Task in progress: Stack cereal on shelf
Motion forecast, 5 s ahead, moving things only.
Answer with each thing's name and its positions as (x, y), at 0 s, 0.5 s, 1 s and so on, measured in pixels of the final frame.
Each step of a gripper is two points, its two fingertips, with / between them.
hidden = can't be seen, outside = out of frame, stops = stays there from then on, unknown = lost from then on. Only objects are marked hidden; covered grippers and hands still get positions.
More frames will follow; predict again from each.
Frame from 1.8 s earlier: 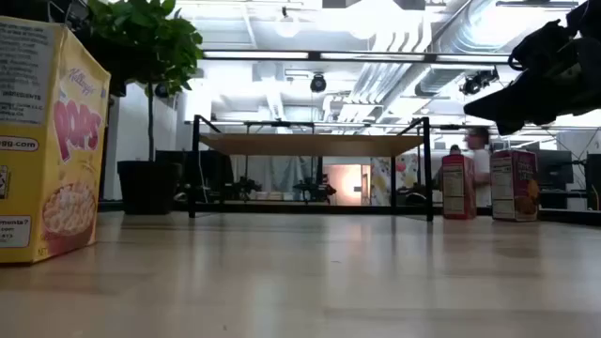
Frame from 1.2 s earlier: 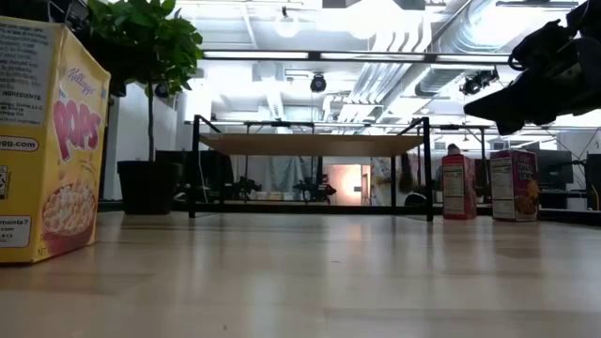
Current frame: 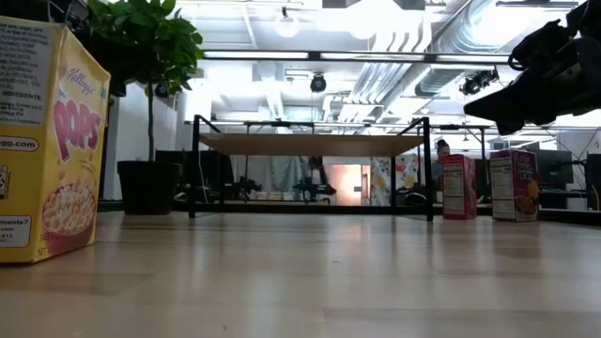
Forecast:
robot's right gripper: (464, 112)/(464, 112) (464, 112)/(464, 112) (464, 112)/(464, 112) (464, 112)/(464, 112) (464, 113)/(464, 113) (464, 112)/(464, 112) (464, 112)/(464, 112) (464, 113)/(464, 113) (463, 52)/(463, 52) outside/(454, 4) (488, 80)/(532, 91)

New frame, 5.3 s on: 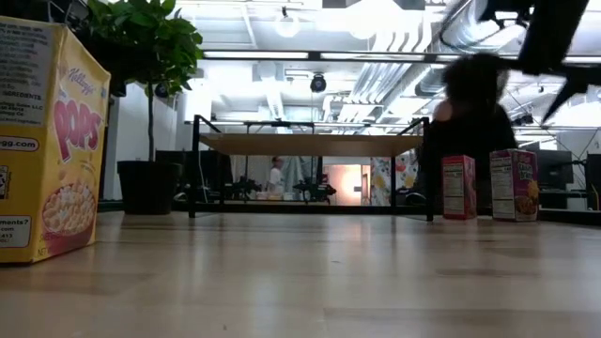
purple Raisin Bran cereal box: (515, 185) (515, 185) (515, 185) (509, 159) (500, 116) (491, 72) (411, 67) (367, 78) (373, 106) (374, 114) (373, 115)
robot's right gripper: (494, 119)/(540, 129) (499, 139)/(539, 152) (491, 154)/(531, 163) (492, 168)/(532, 174) (499, 163)/(517, 166) (471, 49)/(484, 60) outside (361, 80)/(361, 83) (370, 92)/(368, 93) (368, 105)/(367, 107) (370, 105)/(368, 107)

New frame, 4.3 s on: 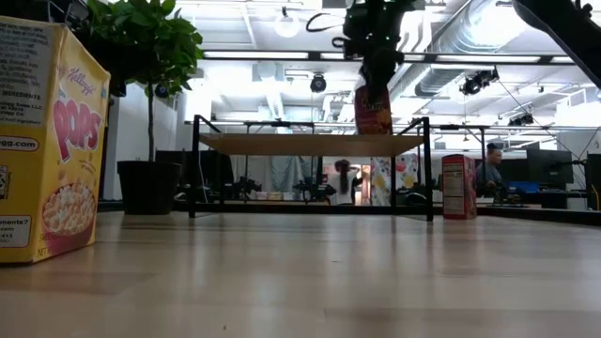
robot's right gripper: (370, 104)/(368, 105) (370, 106)/(369, 107) (370, 104)/(368, 107) (367, 91)/(366, 95) (360, 73)/(359, 80) (366, 41)/(366, 58) (430, 26)/(432, 53) (452, 116)/(480, 127) (441, 146)/(466, 157) (447, 130)/(473, 135) (448, 151)/(475, 154)

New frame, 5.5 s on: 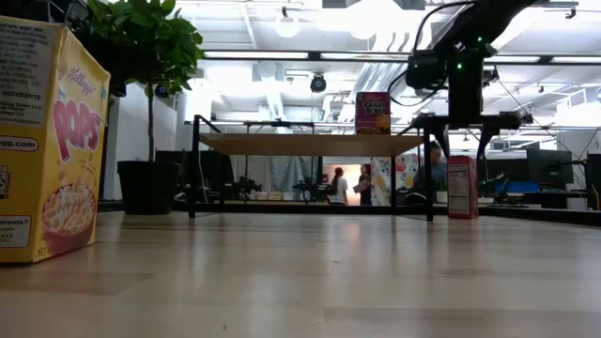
red Froot Loops cereal box: (463, 187) (464, 187) (468, 169) (421, 61) (360, 63) (326, 93) (330, 106) (328, 109) (325, 114) stops
robot's right gripper: (449, 160)/(476, 162) (450, 168)/(477, 169) (461, 155)/(473, 156) (423, 40)/(429, 46) (337, 27)/(340, 33) (324, 81)/(325, 83) (330, 91)/(329, 92) (328, 94)/(327, 95) stops

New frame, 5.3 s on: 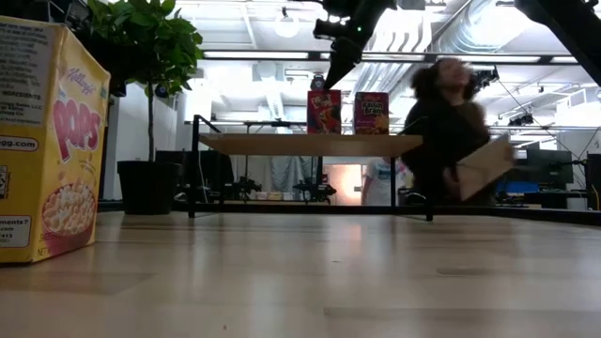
robot's left gripper: (160, 50)/(160, 50) (160, 50)/(160, 50) (160, 51)/(160, 51) (160, 51)/(160, 51) (160, 51)/(160, 51) (160, 50)/(160, 50) outside outside outside outside outside
robot's right gripper: (326, 89)/(326, 90) (329, 65)/(330, 68) (366, 11)/(365, 26) outside outside outside outside outside outside outside/(407, 11) outside/(410, 22)

